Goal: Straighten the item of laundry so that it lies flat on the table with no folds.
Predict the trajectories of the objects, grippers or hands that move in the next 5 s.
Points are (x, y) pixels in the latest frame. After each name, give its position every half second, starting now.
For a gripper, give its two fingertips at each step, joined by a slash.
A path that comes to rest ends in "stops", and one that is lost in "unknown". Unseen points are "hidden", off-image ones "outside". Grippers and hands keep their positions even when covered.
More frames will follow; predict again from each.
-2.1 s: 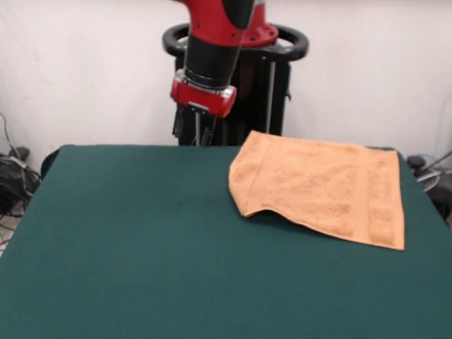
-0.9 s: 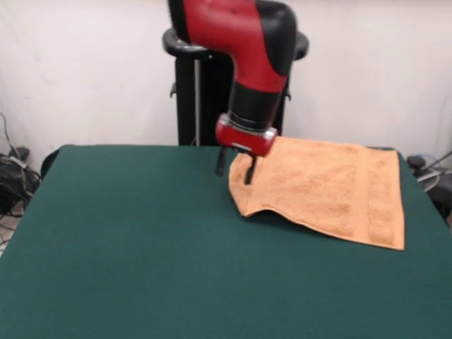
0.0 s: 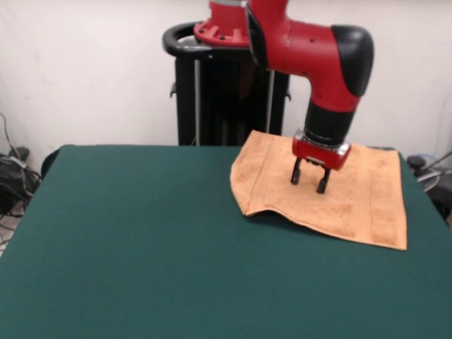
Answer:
orange towel: (323, 186) (323, 186) (324, 186) (324, 186) (325, 186) (326, 186) (328, 186) (328, 186) (337, 190) (360, 197) (372, 201)
gripper: (318, 191)/(300, 185) (319, 192)/(301, 185) (319, 193)/(302, 185) (320, 193)/(303, 185) (320, 193)/(304, 184) (322, 193)/(306, 184) (322, 194)/(308, 184) (324, 193)/(309, 185) (327, 195)/(313, 185) (361, 202)/(346, 192) (373, 205)/(358, 195)

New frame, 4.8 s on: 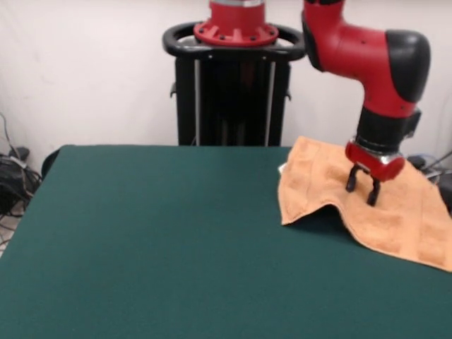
orange towel: (371, 201) (374, 201) (381, 197) stops
gripper: (368, 204)/(353, 194) (374, 205)/(358, 195) (383, 206)/(367, 196) (425, 172)/(406, 163) (410, 162)/(390, 153) (347, 200)/(329, 189) (288, 229)/(273, 216) (290, 228)/(274, 217) (320, 198)/(301, 188) (352, 185)/(331, 176) (333, 225)/(314, 217)

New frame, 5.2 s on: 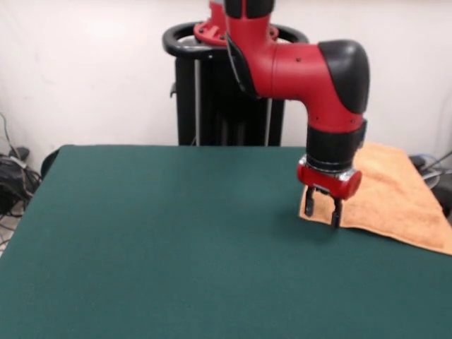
gripper: (333, 225)/(314, 217) (333, 227)/(314, 217) (332, 228)/(313, 217) (327, 232)/(308, 220) (311, 241)/(292, 229) (264, 240)/(244, 229) (249, 197)/(232, 186) (298, 175)/(280, 167) (346, 177)/(326, 171) (358, 186)/(339, 180) (357, 188)/(338, 180)

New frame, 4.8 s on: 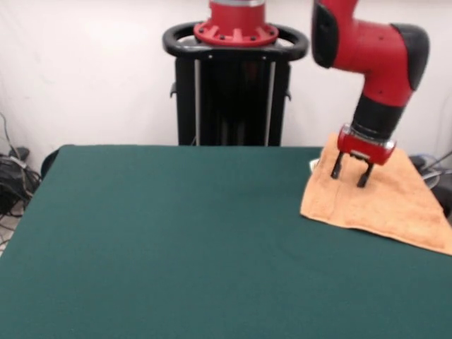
orange towel: (383, 195) (382, 196) (375, 205) (351, 242) (312, 263) (269, 265) (243, 262) (243, 262) (248, 258) (251, 253) (251, 253)
gripper: (358, 187)/(339, 180) (355, 189)/(338, 180) (348, 197)/(331, 186) (313, 248)/(294, 234) (264, 266)/(245, 251) (210, 257)/(191, 243) (189, 250)/(169, 238) (189, 250)/(167, 242) (200, 243)/(179, 235) (228, 213)/(209, 206) (262, 196)/(242, 190)

